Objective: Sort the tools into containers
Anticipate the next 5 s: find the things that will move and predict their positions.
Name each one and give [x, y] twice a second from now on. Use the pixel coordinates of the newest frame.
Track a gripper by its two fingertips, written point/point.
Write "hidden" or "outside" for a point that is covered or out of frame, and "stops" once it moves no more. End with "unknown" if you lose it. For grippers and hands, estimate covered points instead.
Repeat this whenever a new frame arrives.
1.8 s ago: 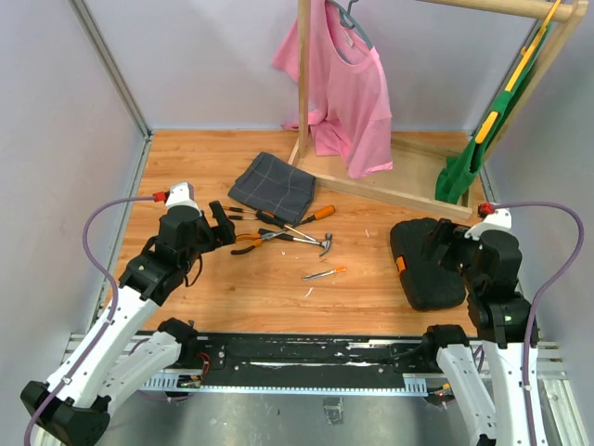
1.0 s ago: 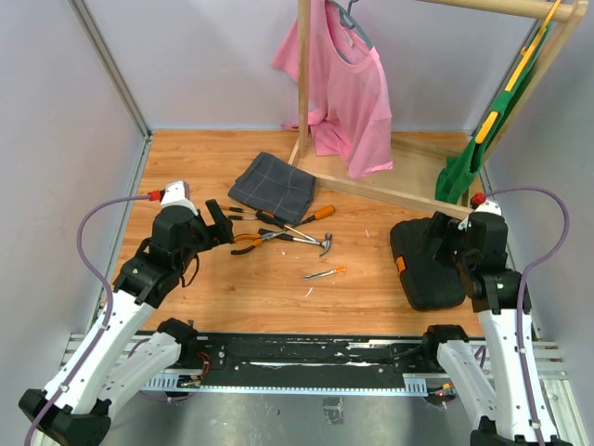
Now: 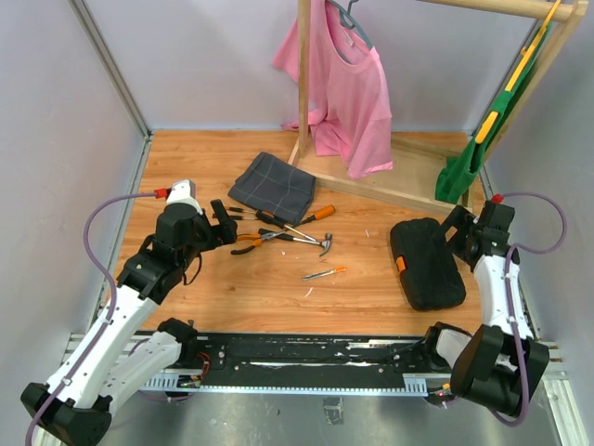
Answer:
black tool case: [427, 264] [426, 264] [407, 271] [382, 279] [370, 277] [359, 274] [348, 272] [330, 252] [326, 247] stops
slim orange and silver utility knife: [325, 273] [325, 273] [325, 273] [325, 273] [322, 274] [318, 274] [315, 275] [303, 272] stops
claw hammer: [296, 240] [296, 240] [296, 240] [296, 240] [296, 239] [295, 239] [295, 239] [274, 227] [268, 224] stops
orange and black pliers: [256, 241] [256, 241] [256, 241] [256, 241] [256, 241] [256, 241] [256, 241] [243, 237] [239, 237] stops
black-handled screwdriver: [283, 225] [283, 225] [283, 225] [283, 225] [283, 225] [283, 225] [283, 225] [268, 220] [263, 218] stops
robot's left gripper: [202, 230]/[234, 222] [204, 229]/[236, 222] [205, 229]/[237, 222] [205, 229]/[237, 223] [206, 229]/[238, 223] [207, 230]/[239, 223] [227, 236]/[256, 231] [235, 236]/[262, 231] [246, 237]/[271, 232] [268, 244]/[288, 241] [277, 234]/[295, 233]
robot's right gripper: [435, 235]/[462, 255] [426, 236]/[450, 256] [409, 244]/[432, 263] [388, 256]/[413, 273] [391, 271]/[419, 288] [376, 281]/[399, 297] [348, 281]/[372, 293] [330, 257]/[354, 264] [338, 240]/[365, 241] [355, 238]/[383, 241] [352, 242]/[380, 243]

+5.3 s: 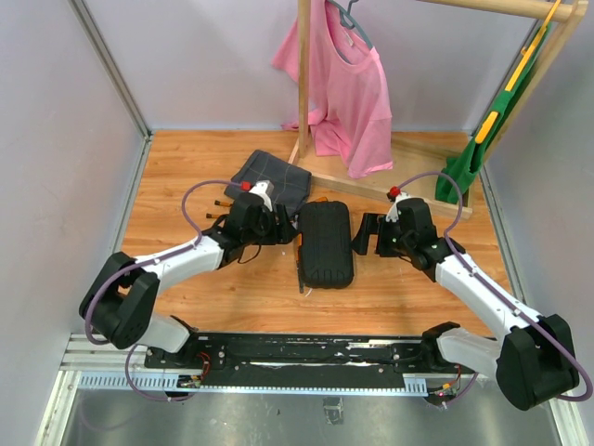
robot's left gripper: [279, 233]/[297, 232] [299, 247]/[317, 248] [304, 246]/[322, 249] [296, 241]/[314, 241] stops
robot's right gripper: [351, 245]/[379, 246] [351, 248]/[378, 249] [352, 250]/[379, 251] [349, 251]/[375, 250] [340, 239]/[364, 239] [334, 237]/[358, 237] [335, 233]/[361, 233] [342, 234]/[361, 235] [340, 237]/[358, 237] stops

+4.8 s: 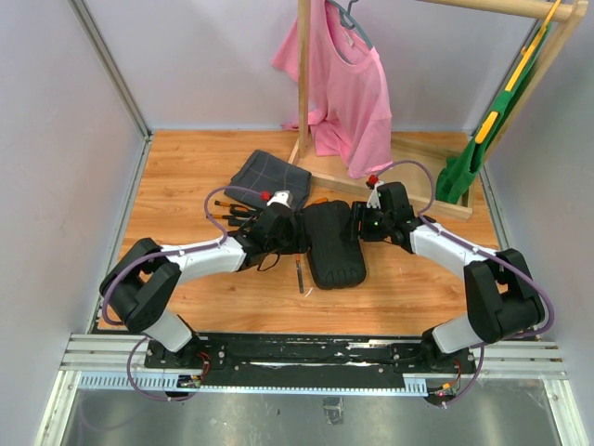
robot's left gripper: [292, 243]/[309, 242] [291, 239]/[309, 238] [290, 232]/[304, 232] [288, 231]/[303, 231] [287, 220]/[308, 219] [265, 232]/[291, 227] [270, 234]/[294, 230] [273, 235]/[295, 231] [275, 236]/[297, 233] [278, 241]/[299, 237] [279, 242]/[299, 238]
robot's right gripper: [341, 235]/[355, 235] [344, 233]/[357, 234] [343, 232]/[355, 232] [342, 231]/[354, 231] [342, 233]/[358, 233] [340, 238]/[366, 236] [329, 238]/[357, 233] [325, 239]/[352, 235] [325, 237]/[351, 234] [336, 233]/[352, 234] [335, 233]/[361, 232]

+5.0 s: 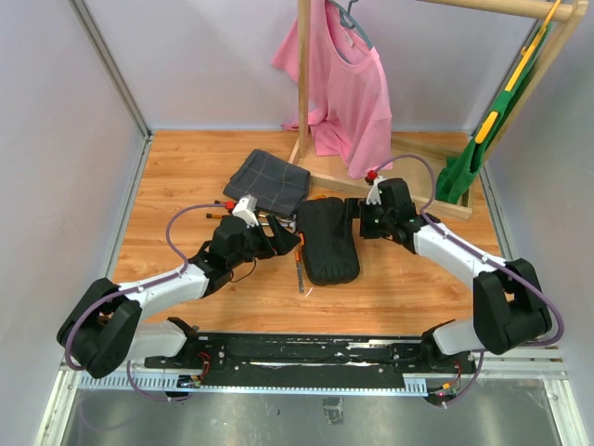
robot's right gripper: [335, 232]/[361, 231] [323, 235]/[351, 228] [319, 237]/[347, 227] [319, 235]/[347, 225] [321, 237]/[350, 228] [336, 233]/[359, 231] [337, 235]/[354, 235] [336, 234]/[350, 234] [341, 232]/[349, 234] stops

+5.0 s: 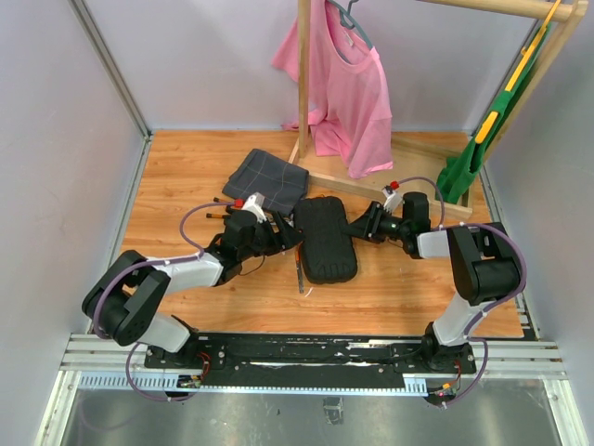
robot's left gripper: [289, 241]/[304, 236] [292, 248]/[305, 240] [296, 244]/[309, 236] [298, 249]/[310, 239] [300, 247]/[310, 238] [302, 247]/[310, 238] [303, 246]/[311, 238] [302, 244]/[312, 236] [299, 239]/[311, 232] stops

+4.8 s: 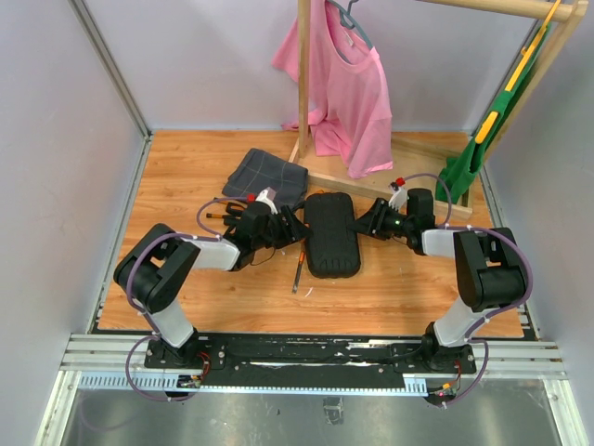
robot's left gripper: [297, 236]/[310, 231] [296, 236]/[309, 230] [287, 240]/[300, 232] [286, 241]/[299, 233] [292, 242]/[307, 232] [299, 241]/[311, 231] [301, 240]/[309, 233] [300, 239]/[307, 233] [299, 239]/[305, 232] [297, 238]/[302, 232] [294, 241]/[299, 235]

